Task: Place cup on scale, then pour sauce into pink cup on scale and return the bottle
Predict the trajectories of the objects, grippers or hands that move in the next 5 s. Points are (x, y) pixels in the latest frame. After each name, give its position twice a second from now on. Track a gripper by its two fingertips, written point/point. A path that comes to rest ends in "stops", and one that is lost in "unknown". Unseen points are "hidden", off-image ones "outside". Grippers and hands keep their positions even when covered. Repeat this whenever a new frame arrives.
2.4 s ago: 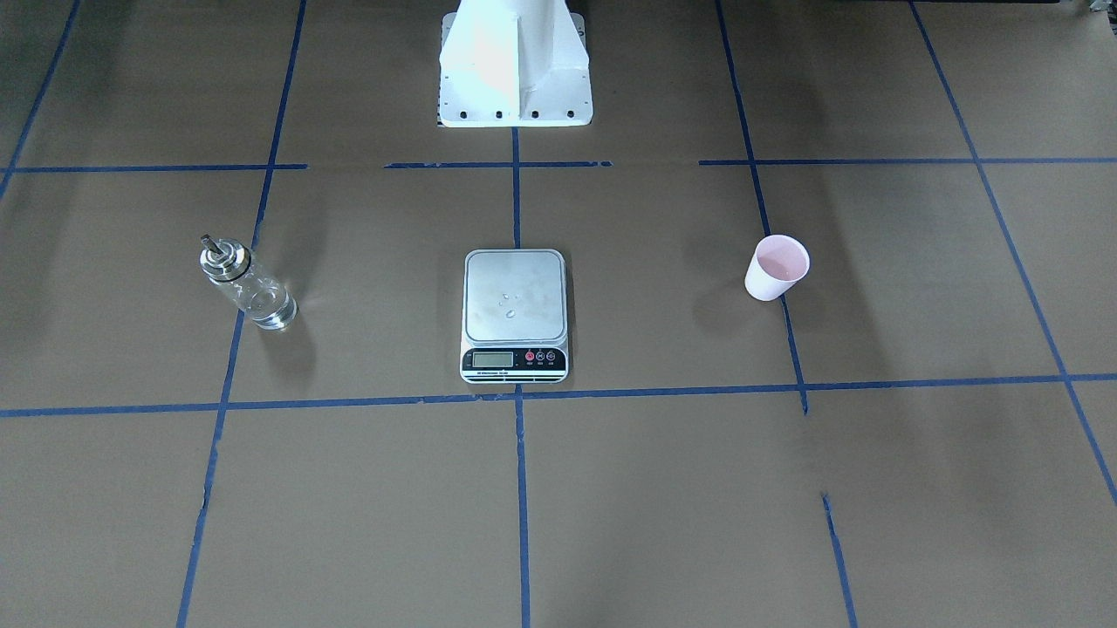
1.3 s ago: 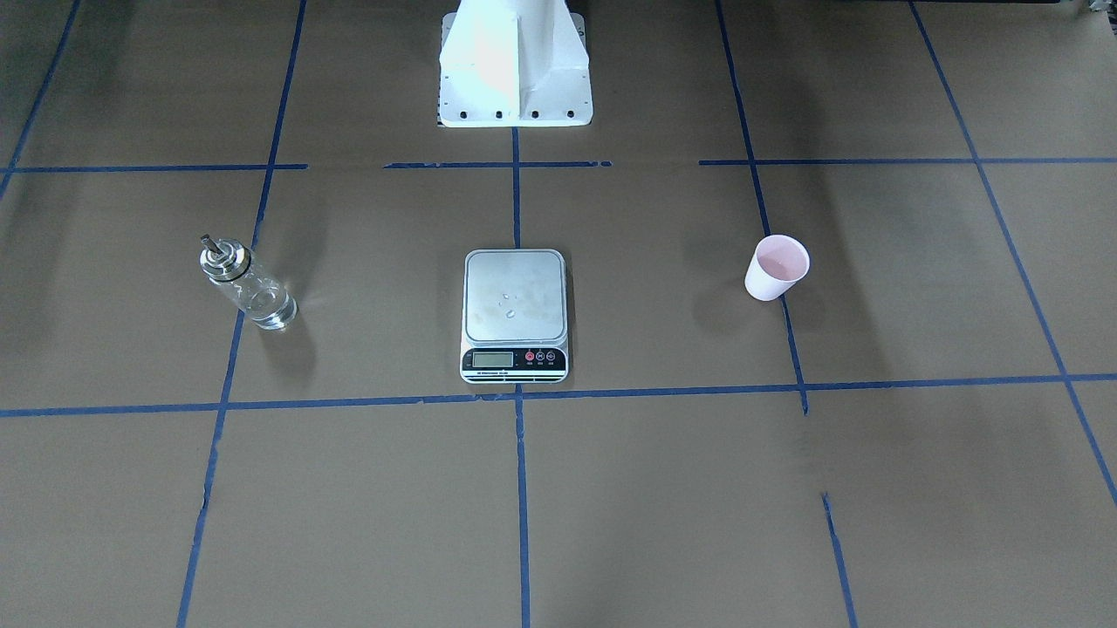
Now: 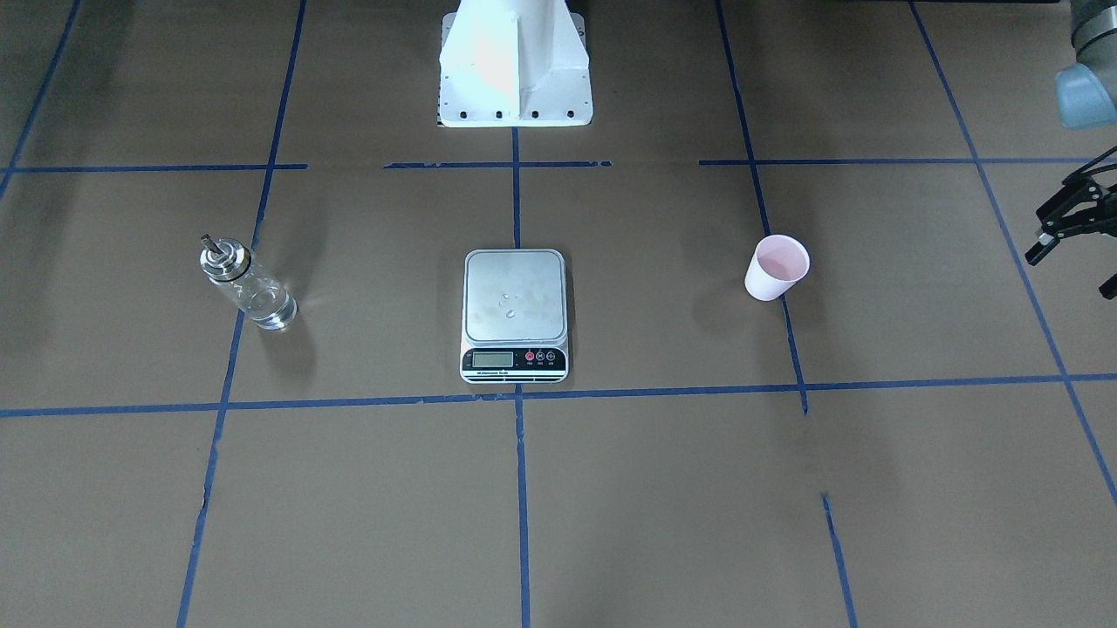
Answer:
pink cup: (777, 269) (777, 269) (777, 269) (777, 269) (777, 269) (777, 269) (754, 259) (727, 249) (673, 247) (605, 255) (548, 269)
robot's left gripper: (1103, 302)/(1034, 269) (955, 287)/(902, 271) (861, 273)/(824, 266) (836, 276)/(804, 272) (821, 269)/(793, 265) (811, 265)/(786, 262) (798, 263)/(796, 263) (775, 249)/(774, 249) (702, 242)/(700, 241) (626, 262)/(624, 262) (559, 276)/(557, 276)

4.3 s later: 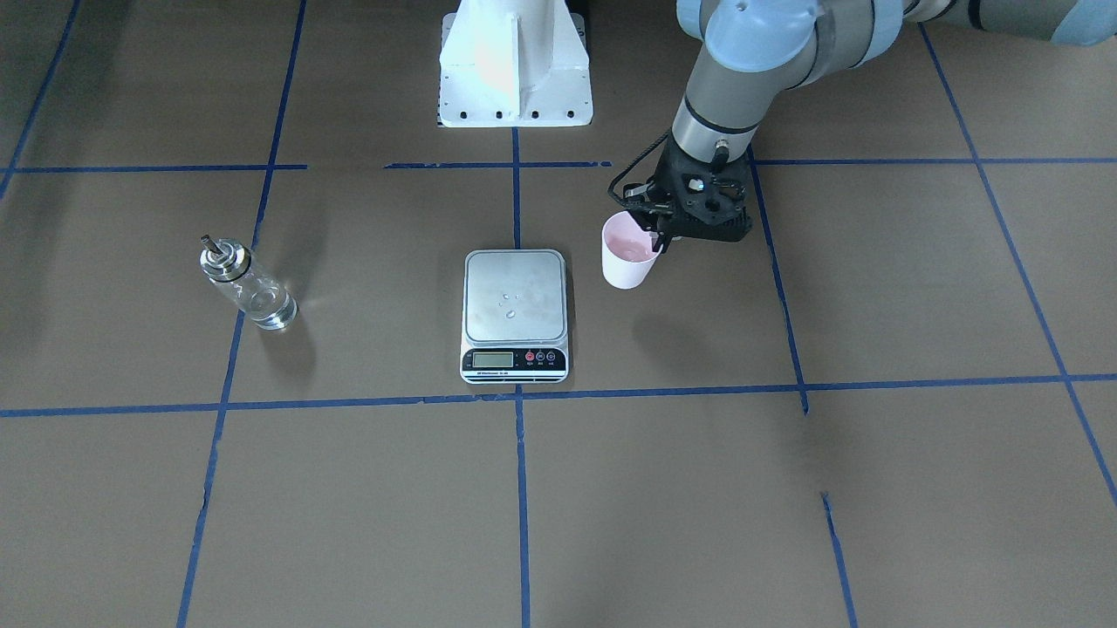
pink cup: (630, 249) (572, 263) (515, 277) (512, 277) (509, 277) (511, 282) (514, 289) stops
robot's left gripper: (659, 250)/(657, 249) (581, 274)/(579, 274) (546, 272)/(544, 272) (540, 268)/(538, 268) (539, 269)/(538, 269) (544, 281)/(542, 280) (546, 290)/(544, 290) (552, 292)/(536, 291) (591, 300)/(535, 292) (781, 329)/(707, 306) outside/(1038, 327)
robot's right gripper: outside outside outside outside outside outside outside outside outside outside (23, 225)/outside

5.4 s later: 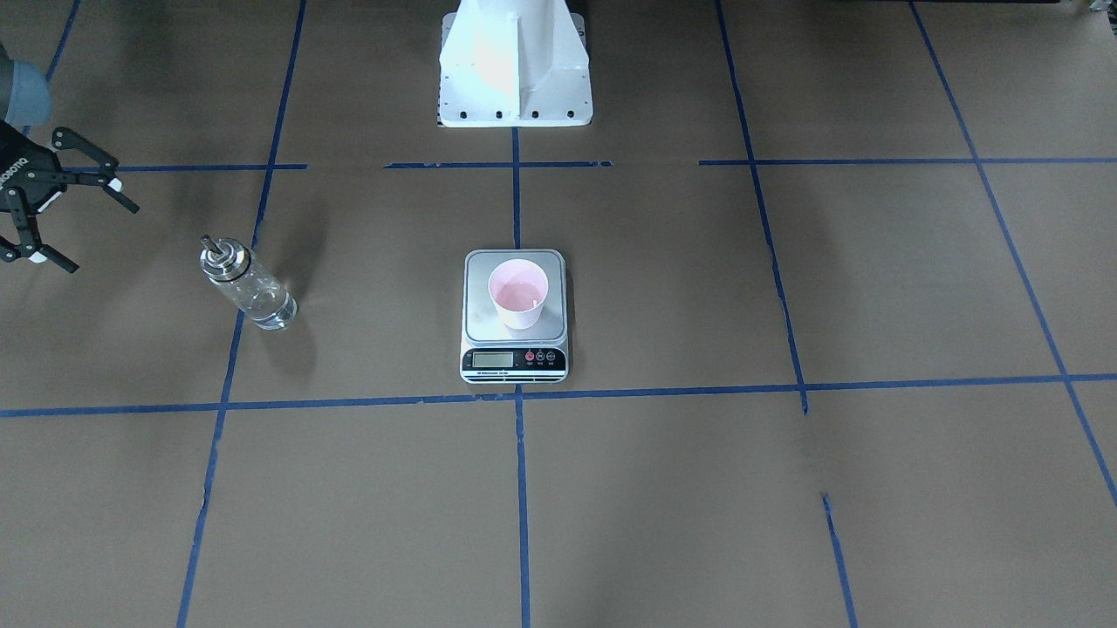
robot's right gripper: (135, 215)/(76, 269) (207, 217)/(152, 263) (245, 226)/(188, 265) (246, 241)/(186, 276) (264, 248)/(205, 283) (281, 256)/(223, 291) (283, 258)/(225, 293) (285, 273)/(225, 307) (287, 285)/(226, 318) (280, 300)/(234, 324) (281, 298)/(238, 322)

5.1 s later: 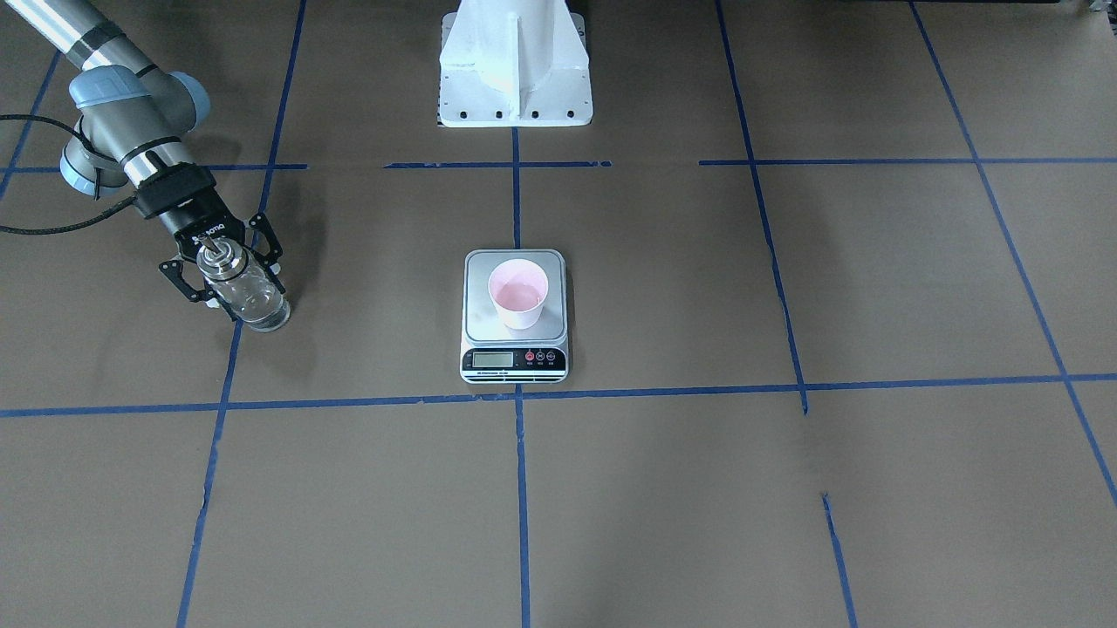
clear glass bottle with metal spout: (244, 286) (268, 273) (291, 260) (353, 268) (376, 274) (394, 280) (398, 278) (392, 270) (386, 262) (389, 259) (396, 263)
robot's right gripper: (281, 297)/(239, 321) (284, 281)/(246, 312) (329, 267)/(299, 302) (379, 274)/(356, 309) (414, 279)/(398, 315) (415, 280)/(403, 317) (396, 283)/(385, 319) (385, 272)/(376, 305) (380, 263)/(372, 295) (381, 256)/(374, 289) (392, 266)/(386, 299)

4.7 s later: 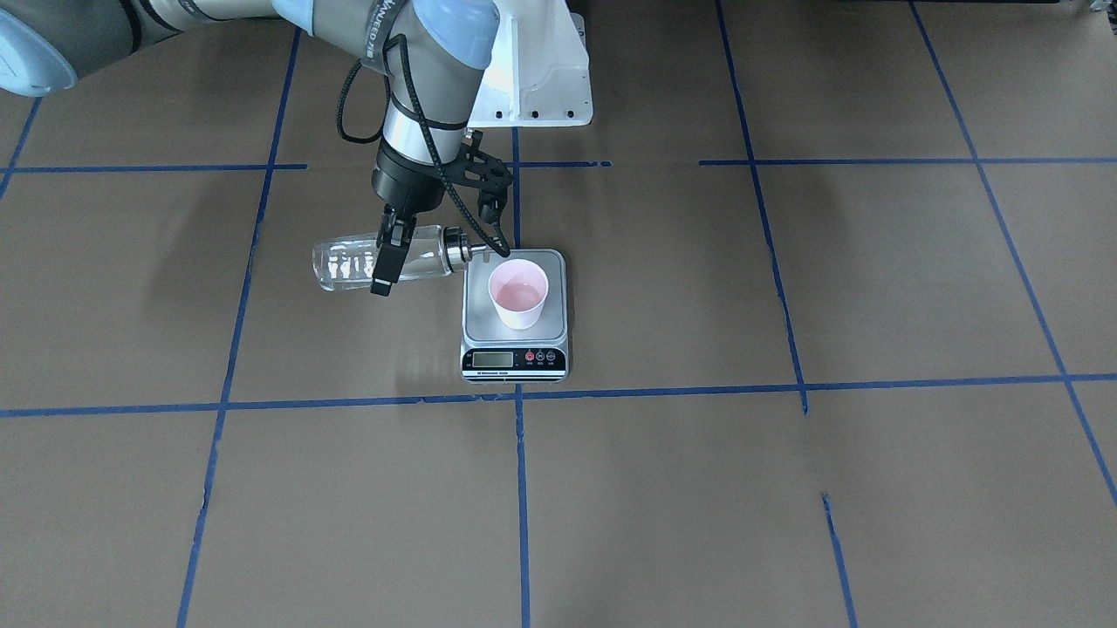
robot's right gripper: (386, 259)/(380, 292) (394, 270)/(388, 303) (381, 269)/(376, 303) (368, 266)/(363, 300) (361, 259)/(356, 293) (358, 257)/(353, 290) (359, 248)/(355, 282) (359, 248)/(355, 282) (358, 248)/(354, 282) (361, 252)/(358, 285) (365, 267)/(362, 300)

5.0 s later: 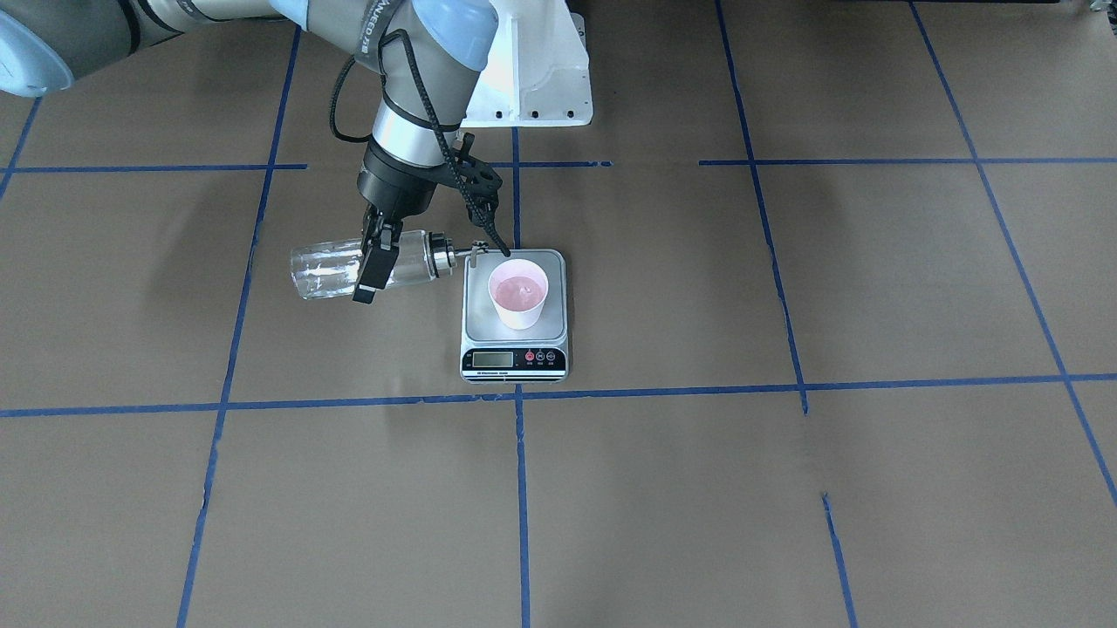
clear glass bottle with metal spout: (374, 265) (381, 269) (376, 267) (340, 250) (302, 249) (264, 250) (235, 253) (225, 259) (227, 263) (239, 263) (253, 262)
robot's right gripper: (365, 267)/(362, 300) (390, 271)/(385, 307) (386, 269)/(380, 308) (353, 250)/(347, 292) (323, 245)/(313, 287) (292, 250)/(281, 293) (265, 246)/(253, 288) (256, 254)/(245, 296) (257, 256)/(245, 298) (274, 260)/(261, 301) (289, 256)/(276, 297)

